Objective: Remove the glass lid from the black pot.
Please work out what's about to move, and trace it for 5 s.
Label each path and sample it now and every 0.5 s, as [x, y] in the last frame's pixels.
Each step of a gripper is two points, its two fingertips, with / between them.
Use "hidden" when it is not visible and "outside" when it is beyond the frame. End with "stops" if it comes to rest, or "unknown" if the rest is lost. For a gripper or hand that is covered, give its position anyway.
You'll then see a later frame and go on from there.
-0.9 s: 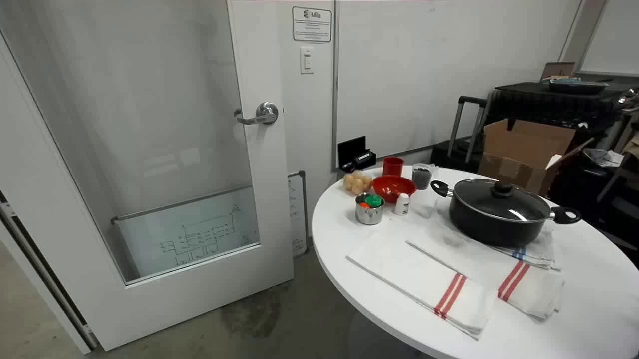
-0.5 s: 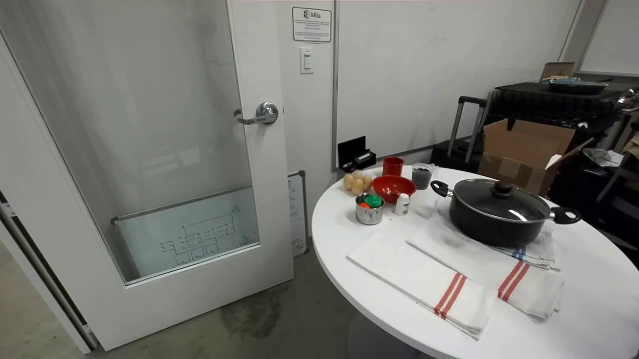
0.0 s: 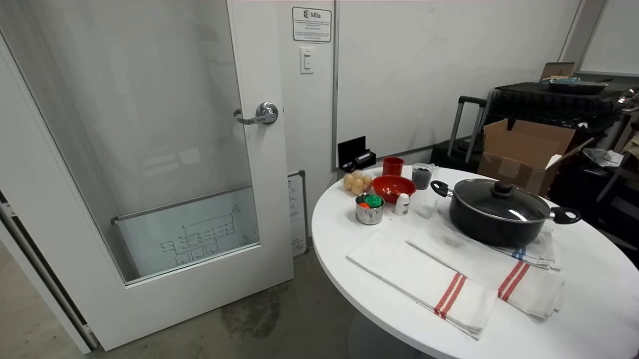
gripper: outside [605, 104]/[614, 114] [553, 132]/[564, 139] [518, 154]/[528, 161] [502, 171]/[512, 178] [501, 182]/[511, 190] [502, 183]/[513, 191] [501, 183]/[512, 191] [501, 187]/[508, 193] stops

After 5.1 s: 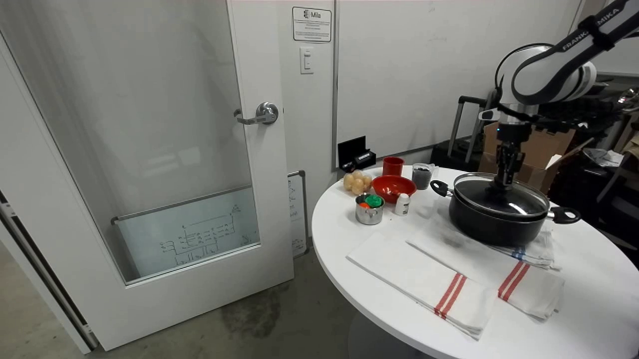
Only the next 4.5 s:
glass lid with black knob: [501, 194] [501, 171] [485, 164] [459, 169] [438, 191] [428, 217] [424, 234] [424, 242] [426, 248] [429, 252]
gripper: [501, 181]/[507, 186] [502, 158]/[508, 163] [485, 149]/[493, 155] [458, 154]/[468, 158] [433, 176]/[446, 180] [421, 203]/[436, 206] [417, 220]/[433, 224] [415, 225]/[430, 231] [423, 236]/[439, 241] [421, 235]/[440, 241]

